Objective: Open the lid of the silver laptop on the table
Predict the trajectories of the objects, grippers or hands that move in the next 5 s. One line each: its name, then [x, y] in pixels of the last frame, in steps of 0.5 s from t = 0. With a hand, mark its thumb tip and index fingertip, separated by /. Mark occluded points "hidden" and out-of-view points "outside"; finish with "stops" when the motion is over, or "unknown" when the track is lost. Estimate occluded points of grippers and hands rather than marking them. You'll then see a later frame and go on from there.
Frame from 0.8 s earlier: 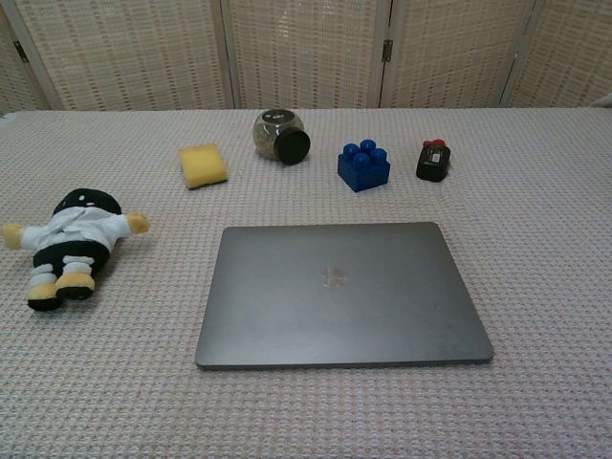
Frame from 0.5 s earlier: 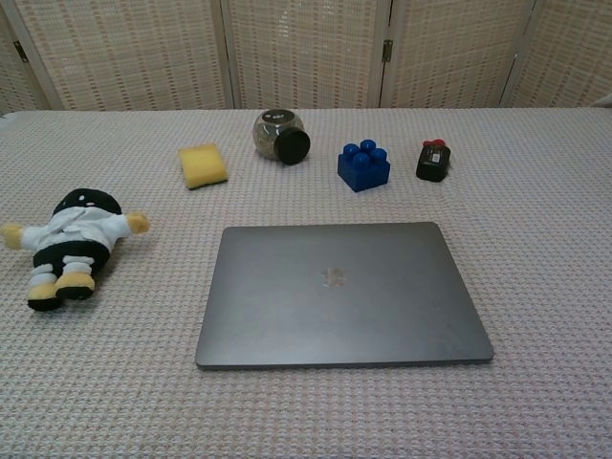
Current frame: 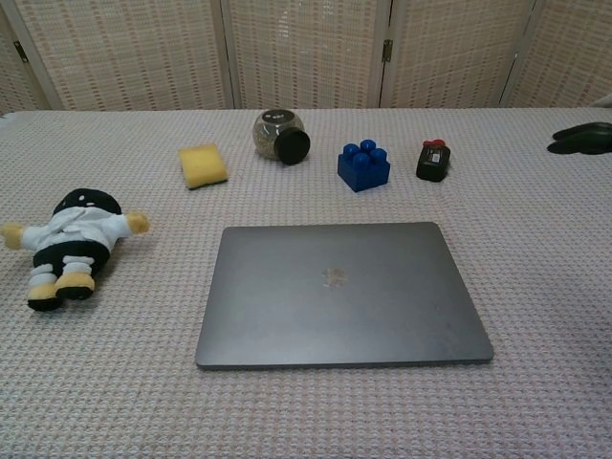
silver laptop: [339, 293] [339, 293] [339, 293] [339, 291] [338, 281] [334, 270] [327, 264] [325, 258] [325, 255] stops
left robot hand: outside outside outside outside outside outside [46, 319]/[107, 238] [148, 347]/[215, 281] [206, 341]/[264, 286] [221, 334]/[273, 288] [220, 335]/[274, 289]
right robot hand: [610, 234]/[548, 148] [420, 353]/[336, 261] [369, 365]/[288, 279] [329, 372]/[251, 290] [327, 351]/[252, 281] [314, 320]/[247, 270] [304, 282]/[238, 246] [302, 256]/[238, 222] [303, 252]/[240, 220] [306, 256]/[246, 223] [316, 258]/[258, 226]

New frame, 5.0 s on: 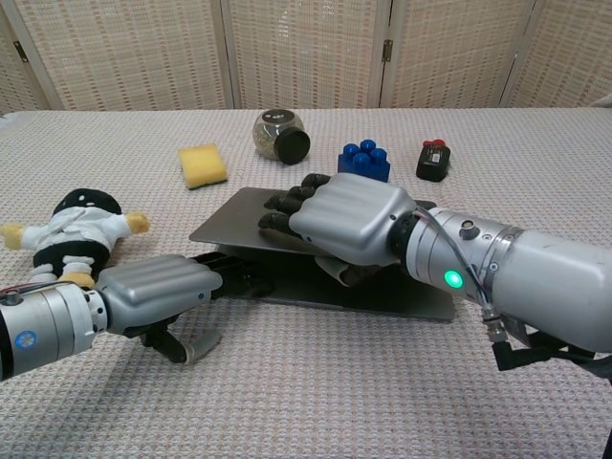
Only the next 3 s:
silver laptop: [327, 252] [340, 226] [348, 202] [350, 185] [351, 178] stops
left robot hand: [220, 335]/[274, 289] [219, 334]/[274, 289] [219, 334]/[274, 290] [220, 336]/[276, 292] [217, 334]/[276, 287] [190, 292]/[246, 241] [152, 238]/[204, 180]
right robot hand: [316, 258]/[258, 226] [344, 185]/[293, 149] [368, 126]/[324, 90] [389, 92]/[353, 57] [406, 67]/[376, 34] [435, 50]/[409, 16] [474, 38]/[454, 0]

